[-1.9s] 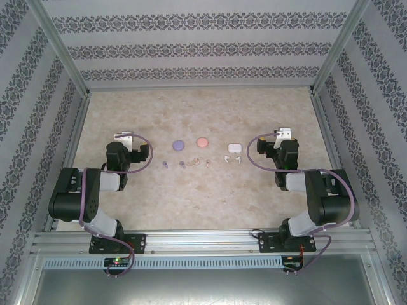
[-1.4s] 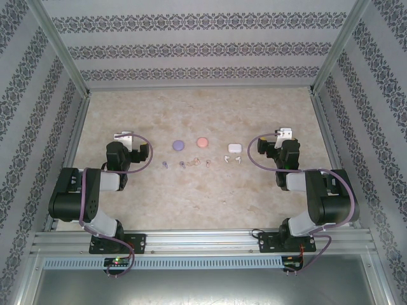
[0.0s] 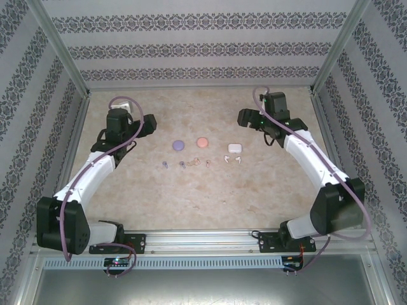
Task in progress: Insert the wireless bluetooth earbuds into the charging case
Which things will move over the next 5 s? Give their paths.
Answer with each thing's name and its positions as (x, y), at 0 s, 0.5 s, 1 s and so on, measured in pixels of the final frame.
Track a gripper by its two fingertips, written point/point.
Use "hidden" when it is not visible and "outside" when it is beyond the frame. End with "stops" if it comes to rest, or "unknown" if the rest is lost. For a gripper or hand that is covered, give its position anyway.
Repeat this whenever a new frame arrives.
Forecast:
white charging case: (235, 148) (235, 148) (235, 148) (235, 148) (235, 148) (234, 147) (232, 139) (225, 134) (217, 134) (215, 133) (213, 132)
robot's left gripper: (130, 124)/(151, 119) (149, 130)/(167, 119) (157, 135)/(175, 124) (160, 135)/(178, 125) (162, 133)/(180, 123) (163, 133)/(181, 124) (165, 140)/(183, 133) (187, 135)/(202, 132) (202, 134)/(208, 132) (207, 138)/(214, 137) (211, 133)/(216, 133)
robot's right gripper: (243, 117)/(263, 121) (227, 137)/(245, 139) (228, 146)/(245, 147) (228, 149)/(244, 150) (228, 148)/(243, 149) (229, 148)/(242, 149) (228, 142)/(238, 145) (221, 130)/(229, 137) (216, 128)/(221, 138) (213, 126)/(218, 137) (212, 126)/(217, 136)

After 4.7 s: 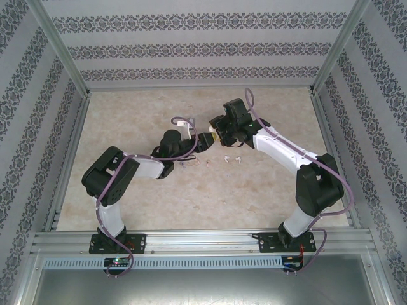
white charging case: (214, 132) (213, 132) (213, 132) (214, 133) (216, 134) (216, 133) (216, 131) (216, 129) (217, 125) (217, 123) (217, 120)
robot's left gripper: (210, 137)/(216, 136) (213, 132)/(216, 132) (214, 132)/(216, 132) (215, 132)/(217, 132) (215, 135)/(217, 135) (216, 138)/(218, 139) (215, 138)/(217, 138) (215, 132)/(216, 132) (216, 127)/(217, 128) (216, 124)/(217, 125) (216, 122)/(217, 122)
robot's right gripper: (213, 126)/(218, 136) (212, 126)/(217, 136) (212, 126)/(217, 136) (219, 116)/(226, 132) (228, 129)/(240, 134) (222, 131)/(231, 133) (221, 135)/(229, 137) (230, 139)/(237, 141) (230, 133)/(235, 138) (227, 122)/(229, 127) (222, 121)/(223, 125)

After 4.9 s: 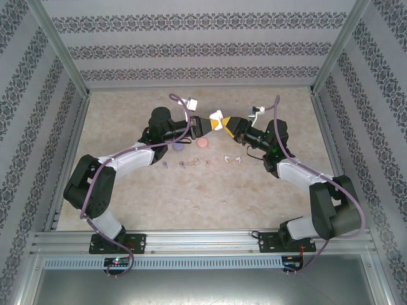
white charging case: (217, 120) (217, 119) (220, 117) (225, 114) (223, 115) (216, 128) (212, 128) (211, 127) (211, 127) (209, 126) (195, 118)
robot's left gripper: (216, 122)/(217, 122) (216, 121)/(217, 122) (216, 120)/(217, 121) (206, 121)/(215, 123) (196, 107)/(207, 115) (201, 122)/(208, 129) (205, 127)/(210, 132) (208, 129)/(211, 133) (208, 130)/(210, 132) (209, 133)/(210, 134) (195, 122)/(197, 124)
robot's right gripper: (222, 121)/(223, 125) (222, 121)/(223, 124) (222, 121)/(222, 121) (229, 117)/(229, 117) (230, 116)/(230, 116) (223, 127)/(223, 127) (217, 127)/(217, 127) (216, 126)/(216, 126) (216, 126)/(216, 126) (214, 124)/(220, 124) (227, 137)/(238, 141)

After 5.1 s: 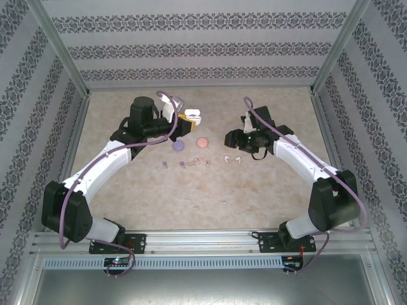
white charging case: (193, 117) (183, 114) (182, 107) (182, 106) (183, 106) (184, 106) stops
robot's left gripper: (192, 120)/(194, 123) (183, 117)/(186, 120) (182, 110)/(185, 113) (183, 110)/(186, 112) (184, 110)/(187, 113) (185, 110)/(188, 113) stops
robot's right gripper: (227, 143)/(237, 146) (221, 151)/(233, 154) (219, 153)/(231, 154) (220, 157)/(231, 158) (221, 157)/(230, 158) (222, 156)/(229, 157) (220, 155)/(229, 156) (220, 156)/(229, 156) (222, 156)/(229, 156) stops

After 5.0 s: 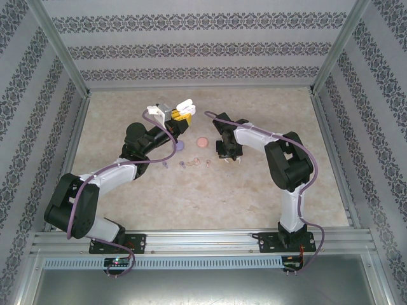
white charging case: (186, 108) (186, 108) (187, 104) (201, 103) (205, 104) (205, 104) (205, 104) (205, 104) (205, 104) stops
robot's left gripper: (187, 112)/(190, 115) (187, 112)/(190, 114) (188, 108)/(191, 111) (203, 106)/(206, 110) (206, 108)/(209, 112) (206, 108)/(209, 112) stops
robot's right gripper: (224, 157)/(228, 157) (223, 144)/(227, 144) (224, 106)/(228, 107) (216, 90)/(219, 91) (207, 97)/(210, 97) (205, 100)/(207, 100) (204, 102)/(206, 102) (205, 102)/(207, 102) (203, 102)/(205, 102) (200, 102)/(206, 102) (198, 98)/(204, 100)

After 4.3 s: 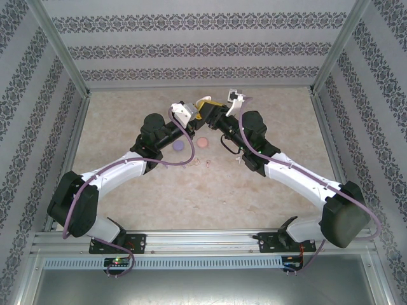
white charging case: (204, 104) (204, 106) (203, 108) (204, 109) (207, 111) stops
robot's left gripper: (204, 108)/(207, 112) (203, 107)/(206, 111) (204, 111)/(207, 114) (205, 113)/(208, 116) (208, 115)/(211, 119) stops
robot's right gripper: (200, 103)/(205, 103) (199, 100)/(205, 101) (199, 99)/(207, 103) (201, 98)/(211, 105) (209, 109)/(214, 110) (205, 112)/(211, 114) (206, 113)/(212, 115) stops

